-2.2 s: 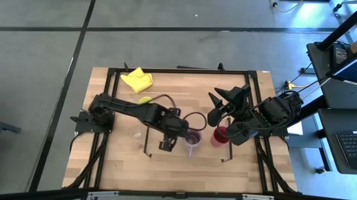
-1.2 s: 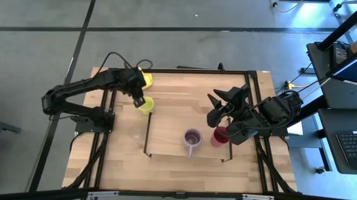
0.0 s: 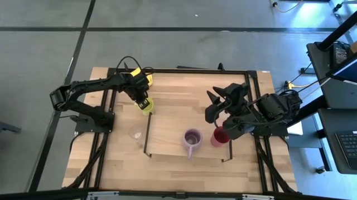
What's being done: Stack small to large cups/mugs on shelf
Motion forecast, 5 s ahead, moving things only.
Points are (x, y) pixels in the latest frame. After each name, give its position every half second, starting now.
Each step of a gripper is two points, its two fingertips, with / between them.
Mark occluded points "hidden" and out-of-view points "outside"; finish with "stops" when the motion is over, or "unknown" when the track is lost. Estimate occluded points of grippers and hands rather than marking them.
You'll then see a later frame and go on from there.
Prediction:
yellow-green mug: (147, 106) (145, 100) (143, 92) (137, 94) (132, 102) (132, 105) (132, 108) (133, 108) (134, 108) stops
robot's left gripper: (143, 101)/(144, 102) (135, 90)/(135, 90) (142, 85)/(142, 85) (130, 92)/(130, 93) (126, 99)/(126, 99) (125, 104)/(125, 104) (126, 101)/(129, 101) (119, 104)/(120, 105) (128, 112)/(128, 112) (129, 112)/(129, 112) (127, 102)/(130, 104)
robot's right gripper: (207, 91)/(213, 88) (207, 91)/(212, 87) (188, 97)/(193, 94) (176, 96)/(179, 94) (172, 88)/(174, 86) (170, 86)/(172, 84) (170, 86)/(173, 84) (170, 86)/(172, 84) (171, 84)/(173, 82) stops

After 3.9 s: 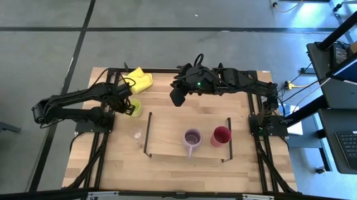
yellow-green mug: (134, 108) (135, 108) (137, 108) (138, 108) (137, 105) (144, 103) (157, 107) (173, 129) (174, 137) (178, 138) (177, 137)
lavender mug: (192, 141) (192, 141) (192, 141) (192, 141) (192, 141) (192, 141) (192, 141) (192, 141) (193, 141) (198, 141) (201, 142)
robot's left gripper: (124, 112)/(124, 112) (130, 114)/(130, 114) (126, 103)/(128, 104) (129, 108)/(132, 109) (134, 105)/(134, 105) (131, 87)/(131, 87) (149, 100)/(149, 100) (163, 125)/(164, 125) (162, 133)/(162, 133) (167, 133)/(168, 132) (166, 134)/(169, 134)
robot's right gripper: (171, 85)/(173, 83) (171, 83)/(173, 81) (170, 83)/(172, 81) (171, 83)/(173, 81) (173, 82)/(175, 80) (185, 71)/(187, 70) (223, 68)/(226, 66) (236, 70)/(238, 68) (231, 79)/(234, 77) (231, 79)/(233, 77) (228, 78)/(231, 76)

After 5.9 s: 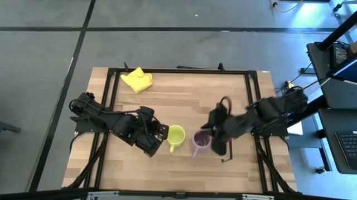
robot's left gripper: (156, 123)/(159, 123) (152, 116)/(154, 118) (150, 114)/(153, 116) stops
robot's right gripper: (201, 132)/(201, 128) (197, 139)/(198, 137) (197, 137)/(198, 137) (199, 133)/(199, 133) (194, 134)/(194, 134) (199, 139)/(199, 139) (198, 136)/(198, 136) (191, 135)/(191, 134) (197, 133)/(197, 132) (189, 132)/(189, 132) (199, 135)/(199, 135)

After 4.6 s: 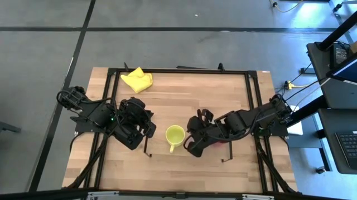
robot's right gripper: (188, 132)/(188, 132) (201, 138)/(201, 138) (199, 136)/(199, 136) (195, 137)/(195, 137) (191, 137)/(191, 137) (193, 134)/(193, 134) (191, 136)/(191, 136) (191, 145)/(191, 145) (189, 158)/(189, 158) (193, 152)/(193, 152) (193, 152)/(193, 152)

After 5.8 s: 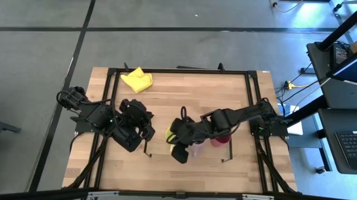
robot's left gripper: (151, 113)/(153, 116) (151, 114)/(153, 116) (151, 113)/(153, 116) (151, 113)/(153, 115) (152, 113)/(152, 113) (146, 103)/(146, 103) (128, 114)/(128, 114) (124, 123)/(124, 123) (126, 120)/(127, 121) (127, 125)/(130, 127) (129, 128)/(132, 131)
robot's right gripper: (171, 143)/(171, 143) (164, 152)/(164, 152) (168, 150)/(168, 150) (160, 151)/(160, 150) (160, 143)/(160, 142) (168, 144)/(168, 144) (175, 128)/(175, 128) (175, 126)/(175, 125) (173, 119)/(173, 118) (171, 112)/(173, 109) (172, 113)/(173, 109)

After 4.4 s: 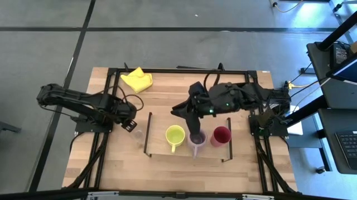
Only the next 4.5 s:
clear plastic cup: (137, 135) (137, 135) (137, 135) (138, 133) (137, 128) (139, 121) (145, 126) (151, 131) (157, 136) (158, 135)
robot's left gripper: (125, 122)/(128, 125) (128, 127)/(132, 129) (131, 127)/(134, 129) (133, 126)/(133, 126) (132, 122)/(132, 122) (133, 111)/(133, 111) (147, 121)/(147, 121) (152, 126)/(152, 126) stops
robot's right gripper: (171, 113)/(172, 110) (172, 112)/(173, 109) (172, 113)/(173, 109) (172, 113)/(173, 109) (172, 107)/(173, 103) (173, 100)/(175, 97) (182, 91)/(185, 88) (186, 92)/(188, 89) stops

